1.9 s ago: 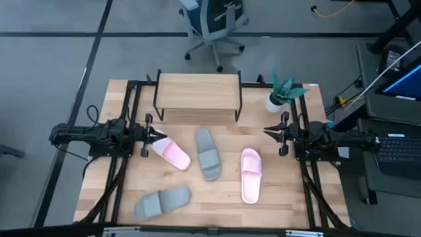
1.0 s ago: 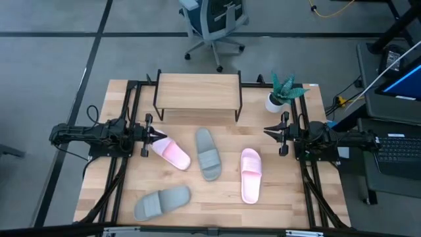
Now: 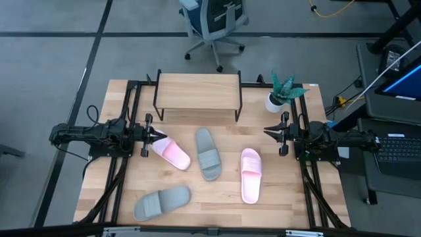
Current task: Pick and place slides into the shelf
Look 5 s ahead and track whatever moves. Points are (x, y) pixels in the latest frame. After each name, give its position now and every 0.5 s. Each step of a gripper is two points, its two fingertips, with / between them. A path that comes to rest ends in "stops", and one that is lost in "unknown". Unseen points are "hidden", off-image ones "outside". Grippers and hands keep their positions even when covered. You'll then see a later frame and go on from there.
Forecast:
robot's left gripper: (168, 137)/(168, 137) (168, 137)/(168, 137) (168, 137)/(168, 137) (168, 137)/(168, 137) (168, 137)/(168, 137) (168, 137)/(168, 137) (168, 135)/(168, 135) (164, 131)/(164, 131) (166, 129)/(166, 129) (170, 138)/(170, 138) (171, 145)/(171, 145)
robot's right gripper: (264, 131)/(264, 129) (264, 131)/(264, 129) (264, 131)/(264, 129) (264, 131)/(264, 129) (264, 131)/(264, 129) (264, 131)/(264, 129) (264, 131)/(264, 129) (267, 133)/(267, 130) (267, 132)/(266, 132) (258, 143)/(258, 143) (250, 150)/(250, 150)

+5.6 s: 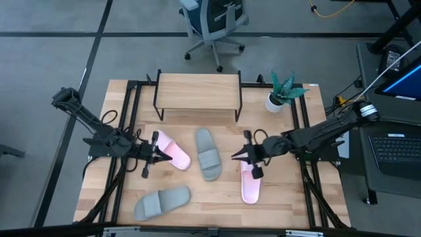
robot's left gripper: (173, 160)/(173, 160) (172, 163)/(172, 163) (171, 163)/(171, 163) (171, 164)/(171, 164) (171, 164)/(171, 164) (168, 166)/(168, 166) (166, 164)/(166, 164) (162, 160)/(162, 160) (157, 158)/(157, 158) (153, 173)/(153, 173) (139, 200)/(139, 200)
robot's right gripper: (231, 161)/(231, 158) (222, 165)/(221, 162) (211, 166)/(211, 163) (214, 177)/(213, 168) (212, 178)/(212, 168) (206, 172)/(206, 166) (211, 162)/(211, 162) (214, 159)/(214, 159) (207, 161)/(207, 161) (218, 155)/(218, 155) (218, 157)/(218, 156)

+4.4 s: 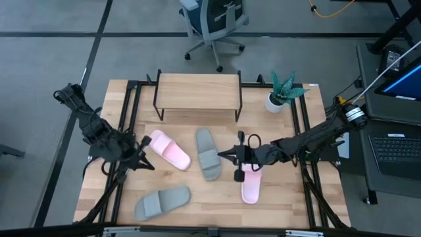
robot's left gripper: (155, 170)/(155, 170) (140, 195)/(140, 195) (146, 194)/(146, 194) (138, 212)/(138, 212) (143, 211)/(143, 211) (145, 210)/(145, 210) (147, 206)/(143, 213) (149, 204)/(144, 213) (148, 203)/(142, 211) (149, 196)/(144, 204) (155, 192)/(151, 198)

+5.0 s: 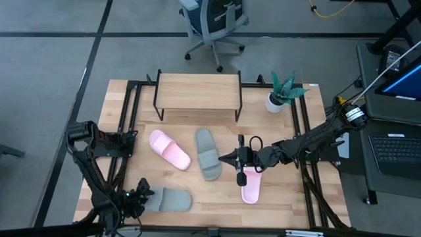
gray slide sandal: (163, 199) (166, 198) (166, 198) (166, 198) (167, 199) (167, 198) (167, 198) (167, 197) (168, 197) (170, 196) (173, 196)
robot's left gripper: (155, 192)/(151, 198) (157, 191)/(153, 197) (157, 192)/(153, 198) (157, 192)/(153, 198) (156, 194)/(152, 200) (158, 191)/(155, 196) (159, 190)/(155, 195) (160, 190)/(156, 195) (159, 191)/(157, 194) stops

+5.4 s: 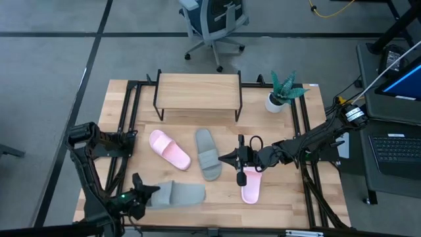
gray slide sandal: (175, 195) (189, 166) (195, 142) (187, 121) (178, 100) (172, 84) (172, 83) (172, 84) (172, 89) stops
robot's left gripper: (160, 187)/(160, 187) (172, 163)/(172, 163) (179, 141)/(179, 141) (172, 114)/(172, 114) (166, 94)/(166, 94) (159, 83)/(159, 83) (159, 83)/(159, 83) (165, 86)/(165, 86) (163, 90)/(163, 90) (165, 92)/(165, 92) (165, 93)/(165, 93)
robot's right gripper: (218, 160)/(218, 159) (218, 160)/(218, 159) (223, 159)/(223, 158) (237, 148)/(237, 147) (242, 135)/(242, 134) (244, 127)/(244, 126) (259, 124)/(259, 123) stops

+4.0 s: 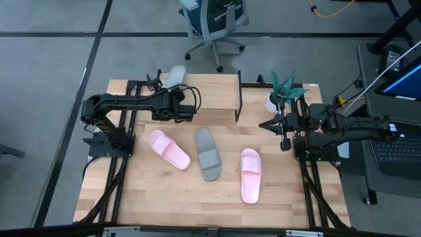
robot's left gripper: (163, 90)/(163, 90) (165, 92)/(165, 92) (165, 93)/(165, 93) (165, 92)/(165, 92) (165, 92)/(165, 92) (164, 94)/(165, 96) (165, 96)/(166, 100) (164, 97)/(166, 102) (164, 97)/(166, 104) stops

